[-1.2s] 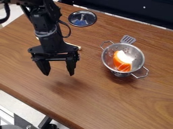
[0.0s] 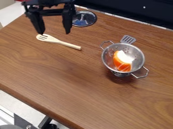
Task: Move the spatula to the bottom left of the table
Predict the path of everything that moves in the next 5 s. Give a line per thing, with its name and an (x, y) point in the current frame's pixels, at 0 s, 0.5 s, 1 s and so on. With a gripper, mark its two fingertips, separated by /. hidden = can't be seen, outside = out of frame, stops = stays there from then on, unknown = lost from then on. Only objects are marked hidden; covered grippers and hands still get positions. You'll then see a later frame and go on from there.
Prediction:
slotted wooden spatula: (57, 42) (57, 42) (57, 42) (57, 42) (57, 42) (57, 42) (54, 42) (51, 43) (53, 51) (59, 55) (57, 56)
black robot gripper: (42, 34)/(68, 34) (49, 35)/(69, 30) (57, 36)/(71, 26) (62, 40)/(72, 30) (65, 46)/(73, 39) (67, 51)/(72, 46) (65, 50)/(70, 46) (62, 52)/(66, 49) (55, 65)/(61, 64) (49, 70)/(54, 71) (42, 70)/(46, 72)

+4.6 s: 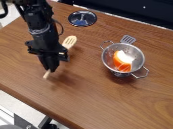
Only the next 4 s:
slotted wooden spatula: (60, 55) (56, 56) (47, 52) (43, 53) (40, 54) (39, 55) stops
black robot gripper: (48, 71)/(53, 72) (40, 69)/(45, 72) (31, 65)/(36, 67) (27, 66)/(32, 68) (24, 66)/(30, 68) (22, 66)/(33, 69) (21, 62)/(37, 66) (24, 58)/(43, 61) (37, 55)/(60, 55)

